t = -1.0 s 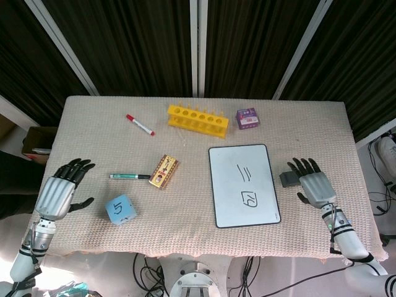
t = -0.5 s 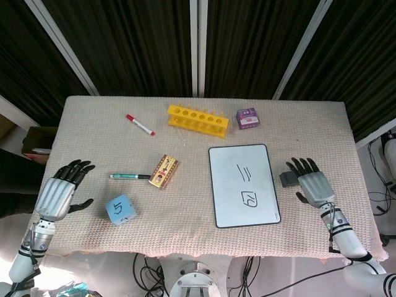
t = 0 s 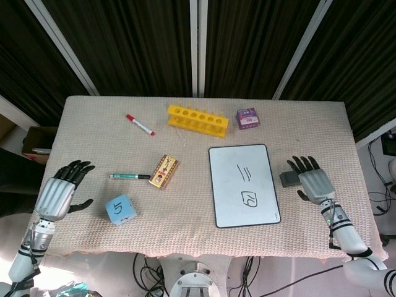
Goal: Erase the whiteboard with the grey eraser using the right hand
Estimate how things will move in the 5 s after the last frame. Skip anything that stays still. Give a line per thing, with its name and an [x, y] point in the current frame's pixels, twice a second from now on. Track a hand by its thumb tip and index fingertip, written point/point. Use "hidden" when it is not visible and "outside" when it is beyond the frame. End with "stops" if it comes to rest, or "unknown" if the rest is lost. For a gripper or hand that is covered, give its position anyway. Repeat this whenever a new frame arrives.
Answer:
grey eraser: [291, 178] [291, 178] [291, 178] [289, 177] [269, 190] [256, 209] [248, 207] [239, 192] [237, 174] [236, 162] [239, 166]
left hand: [93, 200]/[95, 167] [92, 201]/[94, 168] [91, 201]/[94, 168] [90, 202]/[93, 168] [88, 203]/[90, 170] [86, 204]/[88, 171] [83, 204]/[83, 171] [77, 205]/[77, 171] [73, 204]/[72, 171] stops
right hand: [298, 191]/[288, 161] [297, 187]/[286, 158] [295, 186]/[286, 163] [293, 184]/[286, 167] [274, 196]/[265, 182] [263, 214]/[251, 200] [255, 212]/[243, 199] [247, 197]/[235, 184] [243, 180]/[232, 165] [242, 168]/[231, 153] [245, 172]/[235, 157]

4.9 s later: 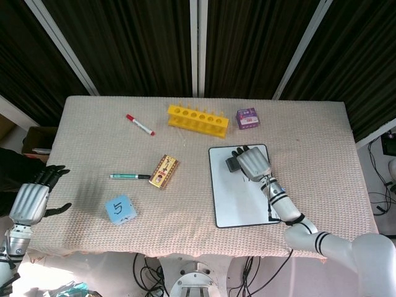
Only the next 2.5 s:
grey eraser: [237, 163] [249, 178] [257, 198] [269, 192] [302, 170] [299, 174]
left hand: [71, 204]/[69, 171] [76, 204]/[76, 171] [79, 205]/[80, 172] [79, 205]/[79, 173] [79, 205]/[80, 172] [75, 203]/[74, 170]
right hand: [243, 169]/[233, 153] [254, 184]/[244, 169] [262, 204]/[252, 189] [275, 198]/[266, 183] [306, 178]/[301, 161] [308, 187]/[299, 155]

